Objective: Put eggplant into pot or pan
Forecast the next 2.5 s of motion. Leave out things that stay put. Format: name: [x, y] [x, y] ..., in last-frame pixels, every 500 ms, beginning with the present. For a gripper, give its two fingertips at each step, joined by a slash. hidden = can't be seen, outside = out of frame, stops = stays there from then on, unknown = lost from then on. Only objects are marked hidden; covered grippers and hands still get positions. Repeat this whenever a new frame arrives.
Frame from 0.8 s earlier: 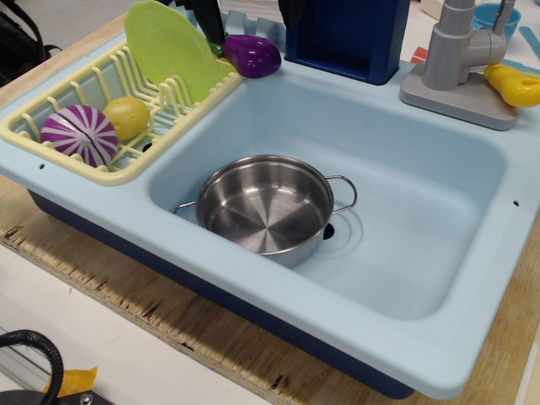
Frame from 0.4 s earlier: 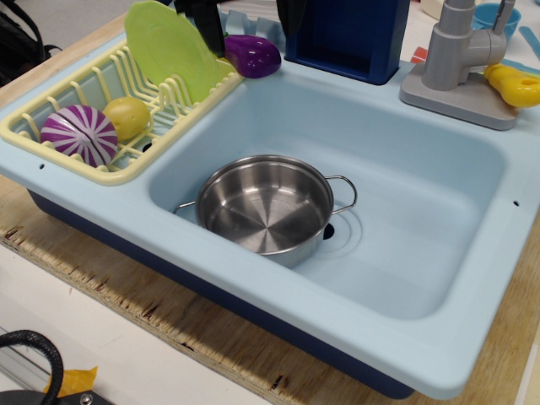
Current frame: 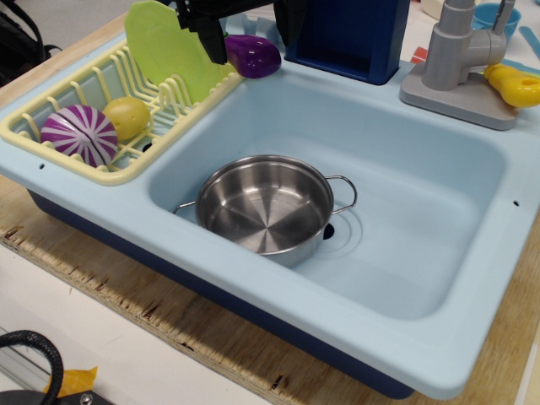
purple toy eggplant: [248, 56] [248, 55] [248, 55] [248, 57] [251, 91] [255, 134]
black robot gripper: [222, 63]/[287, 45] [227, 70]/[286, 49] [230, 75]/[283, 54] [229, 76]/[278, 59] [228, 112]/[281, 92] [227, 157]/[286, 131]

